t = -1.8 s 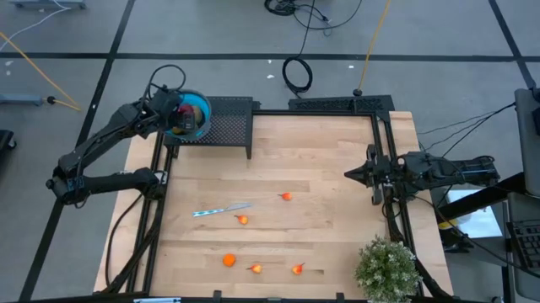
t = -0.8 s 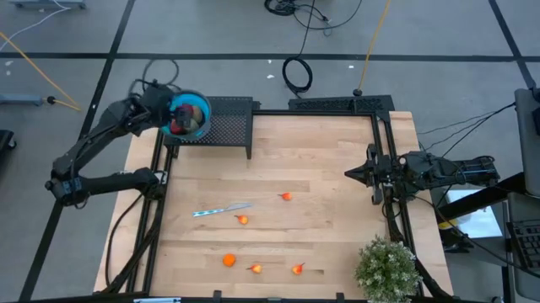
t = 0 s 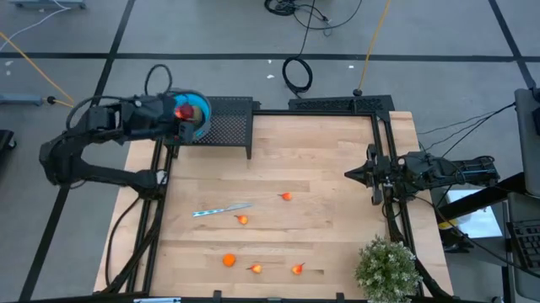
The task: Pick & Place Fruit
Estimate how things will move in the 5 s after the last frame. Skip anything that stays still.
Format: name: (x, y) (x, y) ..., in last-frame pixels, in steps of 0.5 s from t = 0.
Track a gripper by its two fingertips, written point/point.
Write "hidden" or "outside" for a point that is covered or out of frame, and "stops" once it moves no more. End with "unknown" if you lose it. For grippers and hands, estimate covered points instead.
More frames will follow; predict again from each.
robot's left gripper: (198, 122)/(203, 125) (216, 157)/(217, 157) (222, 191)/(222, 192) (227, 232)/(227, 232) (234, 255)/(234, 255) (230, 261)/(231, 261) (231, 261)/(232, 261) (226, 259)/(236, 263) (220, 258)/(237, 263) (222, 258)/(238, 260) (226, 264)/(241, 262)

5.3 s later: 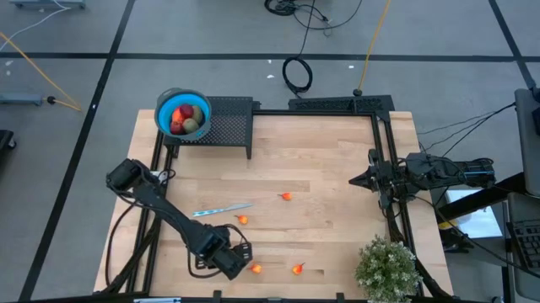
orange mandarin: hidden hidden hidden hidden hidden hidden (251, 240) (259, 233) (257, 214) (273, 206) (280, 237)
robot's left gripper: (226, 263)/(240, 260) (226, 258)/(241, 255) (220, 256)/(234, 254) (218, 260)/(232, 258) (222, 264)/(233, 262) (225, 262)/(231, 261) (245, 247)/(249, 250) (263, 232)/(266, 236) (263, 210)/(267, 214) (280, 204)/(283, 210) (291, 237)/(288, 246)

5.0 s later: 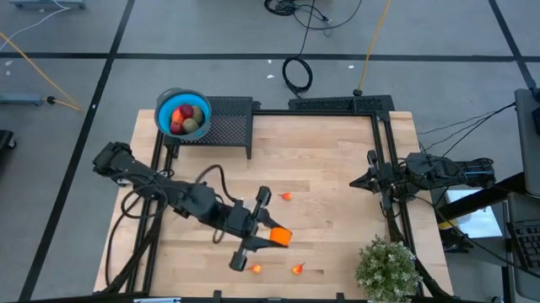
orange mandarin: (280, 237) (257, 252) (267, 200) (268, 173) (279, 173) hidden hidden hidden hidden hidden hidden
robot's left gripper: (291, 237)/(288, 246) (269, 257)/(263, 266) (279, 198)/(276, 207) (272, 156)/(270, 161) (293, 171)/(295, 173) (279, 176)/(283, 177) (248, 145)/(253, 147) (208, 113)/(213, 114) (192, 106)/(197, 107) (193, 113)/(198, 115) (194, 116)/(199, 118)

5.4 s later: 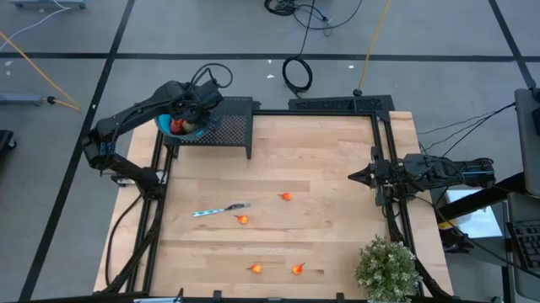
robot's left gripper: (194, 116)/(201, 119) (190, 108)/(201, 112) (203, 116)/(206, 118) (219, 132)/(219, 132) (229, 143)/(229, 143) (228, 150)/(228, 150) (216, 155)/(216, 155) (209, 161)/(210, 161) (199, 161)/(199, 161) (198, 165)/(198, 165) (198, 166)/(198, 167)
robot's right gripper: (348, 177)/(348, 177) (348, 177)/(348, 177) (348, 176)/(348, 176) (347, 175)/(347, 175) (331, 191)/(331, 191) (317, 195)/(317, 195) (304, 196)/(304, 196) (293, 193)/(293, 193) (286, 190)/(286, 189) (287, 204)/(286, 198) (286, 202)/(285, 191)

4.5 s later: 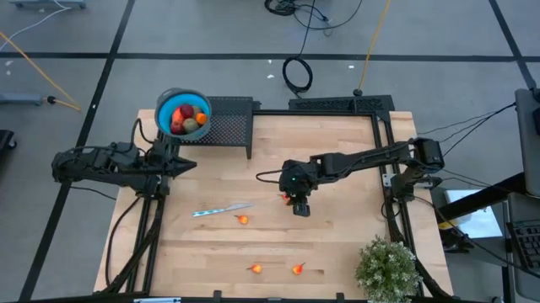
small red-orange pear: (286, 196) (286, 196) (286, 196) (286, 196) (286, 196) (286, 196) (286, 194) (279, 187) (293, 178) (321, 198) (292, 162)
robot's right gripper: (287, 204)/(286, 198) (286, 202)/(285, 191) (285, 202)/(285, 190) (287, 202)/(286, 190) (288, 203)/(288, 192) (288, 201)/(287, 193) (286, 198)/(286, 194) (277, 191)/(275, 186) (292, 183)/(289, 177) (322, 202)/(316, 196) (292, 169)/(290, 162)

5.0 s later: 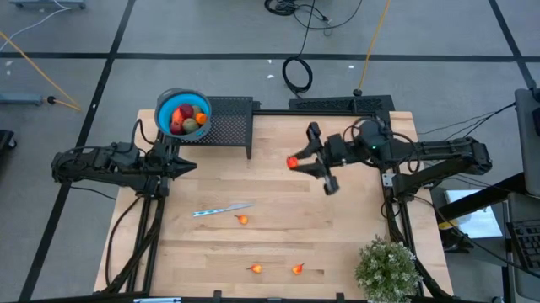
small red-orange pear: (292, 162) (289, 138) (289, 151) (288, 164) (288, 177) (288, 179) (289, 181) (289, 180) (288, 178) (273, 159) (235, 126)
robot's left gripper: (198, 166)/(198, 167) (201, 164)/(201, 164) (233, 164)/(233, 165) (257, 163)/(257, 164) (278, 163)/(279, 171) (290, 170)/(291, 185) (291, 175)/(293, 186) (291, 180)/(292, 182) (291, 179)/(292, 181) (281, 157)/(282, 159) (236, 123)/(238, 124)
robot's right gripper: (292, 169)/(290, 162) (287, 142)/(289, 136) (286, 145)/(288, 140) (285, 162)/(286, 157) (286, 181)/(285, 175) (286, 182)/(285, 177) (287, 187)/(286, 181) (287, 187)/(286, 181) (288, 189)/(286, 182) (292, 196)/(290, 185) (292, 193)/(291, 188)

